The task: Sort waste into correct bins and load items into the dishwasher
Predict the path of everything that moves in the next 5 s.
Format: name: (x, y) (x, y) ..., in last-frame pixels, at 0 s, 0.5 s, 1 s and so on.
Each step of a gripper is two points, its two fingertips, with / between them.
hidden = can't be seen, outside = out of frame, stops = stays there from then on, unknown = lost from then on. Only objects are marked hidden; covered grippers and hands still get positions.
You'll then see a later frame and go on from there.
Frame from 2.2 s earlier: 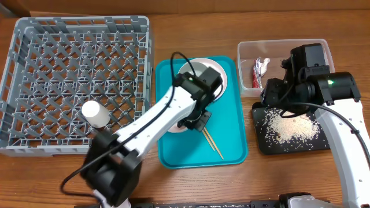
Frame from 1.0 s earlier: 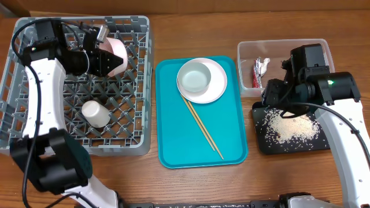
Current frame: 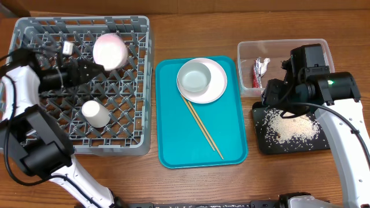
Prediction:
pink bowl: (110, 51) (112, 51) (112, 51) hidden (107, 52) (105, 55) (108, 60) (103, 66) (99, 71) (94, 77) (94, 77)
robot's left gripper: (94, 72)/(103, 67) (81, 70)/(94, 64) (109, 54)/(136, 56) (114, 49)/(141, 55) (123, 63)/(125, 64) (126, 55)/(126, 55) (114, 67)/(114, 68) (105, 71)/(105, 71) (79, 80)/(87, 76) (71, 77)/(89, 70) (142, 54)/(167, 65)

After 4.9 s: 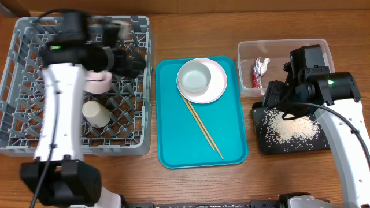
grey bowl: (194, 78) (194, 78) hidden hidden (173, 45) (157, 44) (129, 43) (118, 52) (111, 60) (110, 62) hidden
robot's left gripper: (125, 57)/(150, 64) (190, 59)/(211, 76) (203, 84)/(207, 88) (205, 85)/(205, 85) (196, 61)/(196, 61) (133, 38)/(133, 38) (119, 42)/(119, 42) (113, 50)/(113, 49) (91, 57)/(96, 51) (82, 39)/(102, 38) (150, 84)/(177, 79)

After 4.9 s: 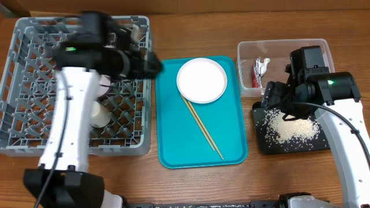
wooden chopstick: (198, 122) (198, 122) (198, 122) (198, 122) (192, 125) (182, 129) (179, 121) (177, 114) (158, 97) (139, 82) hidden
wooden chopstick: (206, 131) (206, 131) (206, 131) (206, 131) (209, 129) (214, 128) stops
robot's left gripper: (139, 73)/(165, 70) (174, 109)/(200, 100) (181, 130)/(202, 122) (181, 131)/(202, 123) (182, 133)/(202, 125) (181, 137)/(199, 130) (190, 132)/(191, 132) (182, 129)/(182, 129) (161, 96)/(162, 96) (135, 86)/(135, 86) (132, 91)/(141, 92)

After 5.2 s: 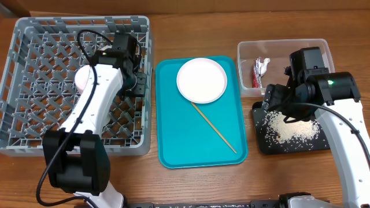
wooden chopstick: (214, 128) (214, 128) (214, 128) (207, 130) (191, 125) (166, 94) (150, 86) (138, 86) stops
robot's left gripper: (128, 90)/(142, 91) (162, 83)/(180, 81) (202, 118)/(219, 115) (204, 128)/(208, 127) (190, 125)/(190, 125) (168, 89)/(168, 89) (134, 76)/(134, 76) (126, 81)/(142, 83) (157, 64)/(178, 70) (199, 75)/(216, 91) (206, 99)/(210, 104)

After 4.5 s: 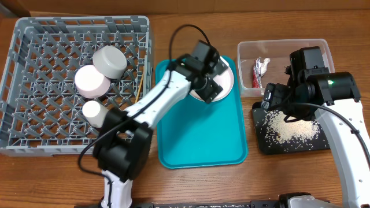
pale pink plate: (209, 79) (199, 82) (186, 81) (162, 64) (143, 54) (145, 62) (142, 71) (140, 75) stops
robot's left gripper: (199, 75)/(216, 91) (206, 99)/(210, 104) (207, 101)/(207, 101) (184, 60)/(184, 60) (151, 49)/(151, 49) (154, 56)/(154, 56) (135, 66)/(153, 57) (93, 82)/(122, 69) (79, 117)/(111, 104) (81, 133)/(113, 121) (83, 144)/(115, 132)
robot's right gripper: (264, 102)/(290, 110) (264, 102)/(290, 111) (264, 102)/(290, 111) (264, 102)/(290, 111) (264, 102)/(291, 111) (264, 103)/(291, 112) (264, 103)/(291, 111) (257, 69)/(286, 76) (254, 88)/(284, 94) (266, 110)/(297, 115) (266, 116)/(296, 122)

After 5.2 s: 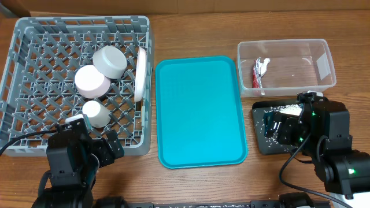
robot's right gripper: (265, 116)/(296, 122) (276, 105)/(308, 105) (277, 114)/(310, 111) (270, 114)/(303, 110) (264, 119)/(295, 115) stops

